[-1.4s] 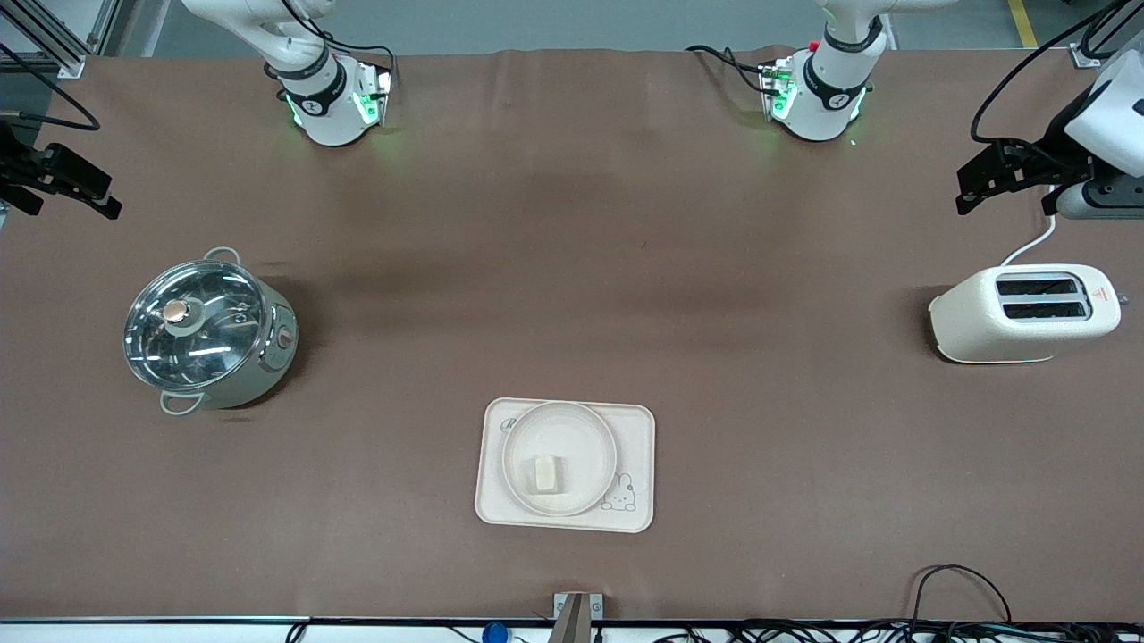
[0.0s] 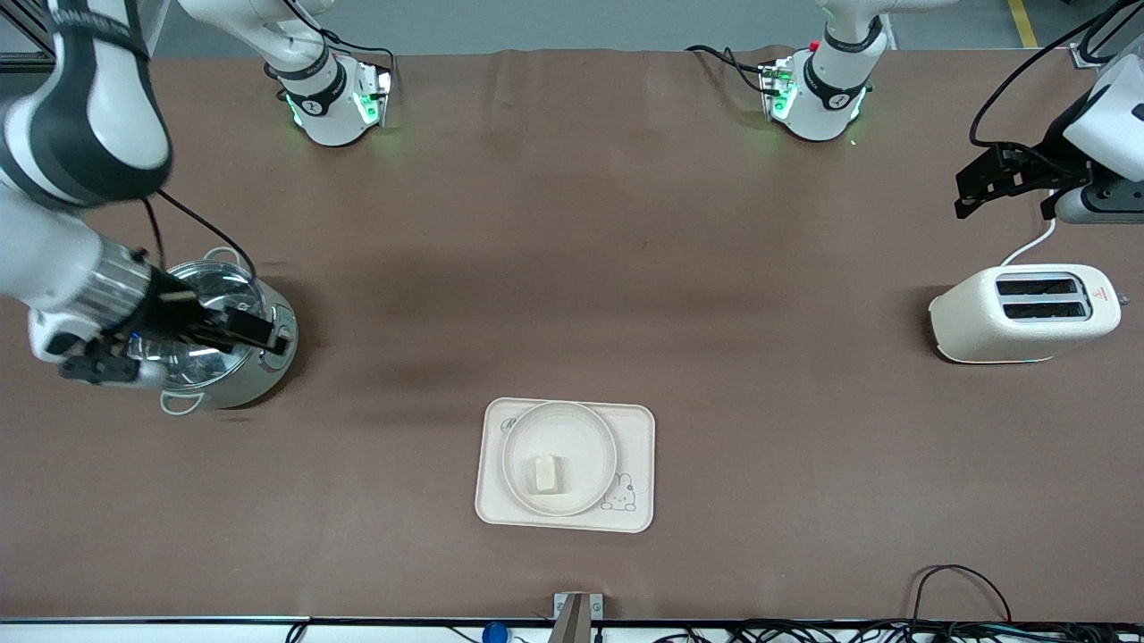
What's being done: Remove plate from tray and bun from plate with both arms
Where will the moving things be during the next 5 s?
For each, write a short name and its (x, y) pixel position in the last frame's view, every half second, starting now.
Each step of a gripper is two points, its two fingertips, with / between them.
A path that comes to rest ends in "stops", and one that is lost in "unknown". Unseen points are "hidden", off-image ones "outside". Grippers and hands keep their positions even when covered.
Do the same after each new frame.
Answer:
round white plate: (560, 457) (560, 457) (560, 457) (559, 459) (558, 463) (557, 467) (552, 442) (543, 373) (557, 338) stops
small pale bun: (545, 473) (545, 473) (545, 473) (543, 476) (537, 481) (531, 486) (524, 462) (517, 396) (533, 358) stops
robot's left gripper: (961, 213)/(1040, 213) (959, 214)/(1039, 215) (958, 216)/(1037, 217) (958, 217)/(1037, 218) (957, 217)/(1036, 218) (956, 217)/(1036, 218) (958, 217)/(1037, 218) (956, 217)/(1036, 218) (955, 219)/(1034, 220) (947, 242)/(1024, 244) (864, 321)/(930, 324)
robot's right gripper: (232, 346)/(280, 347) (377, 392)/(420, 405) (483, 423)/(525, 435) (493, 455)/(519, 463) (503, 459)/(509, 461) (498, 465)/(499, 465) (498, 447)/(500, 448) (498, 363)/(499, 363) (498, 339)/(500, 339) (510, 337)/(513, 337) (478, 342)/(508, 344)

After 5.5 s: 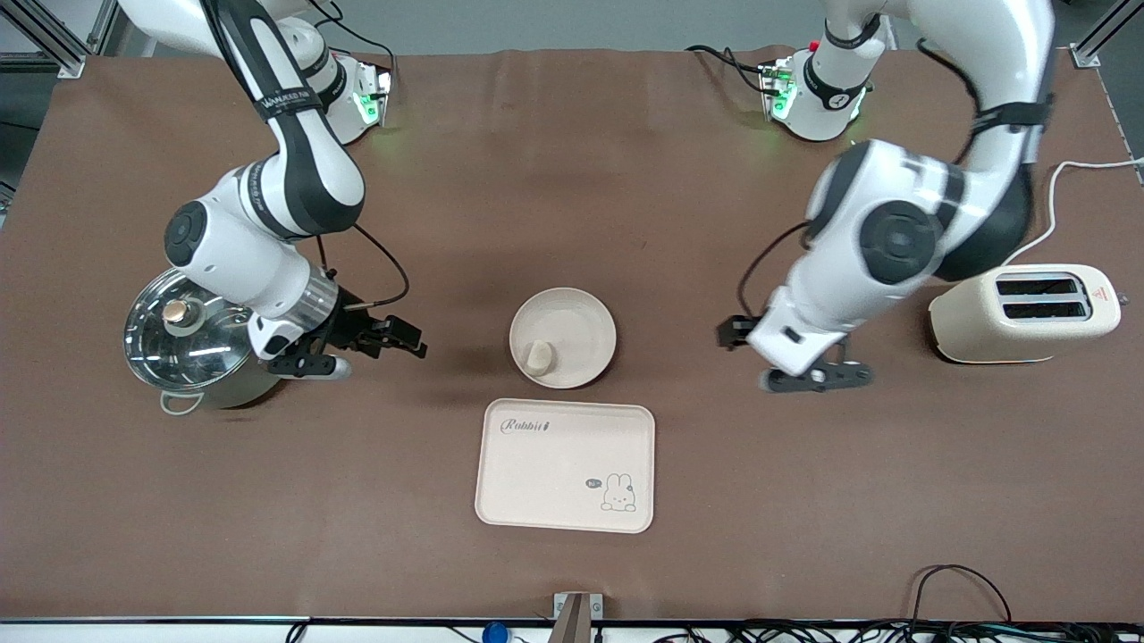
small pale bun: (538, 357) (538, 357) (538, 357) (538, 359) (538, 360) hidden hidden (786, 422) stops
robot's left gripper: (735, 345)/(795, 342) (616, 347)/(670, 351) (531, 340)/(574, 354) (520, 357)/(557, 372) (526, 363)/(542, 369) (570, 389)/(574, 390) (746, 442)/(750, 441) (794, 437)/(799, 436) (793, 435)/(829, 424) (934, 416)/(1000, 401) (1005, 275)/(1084, 266)
robot's right gripper: (382, 353)/(425, 353) (295, 359)/(342, 357) (146, 315)/(200, 309) (48, 229)/(119, 226) (10, 223)/(84, 225) (25, 219)/(102, 226) (38, 213)/(114, 222) (29, 214)/(105, 225) (1, 210)/(77, 223) stops

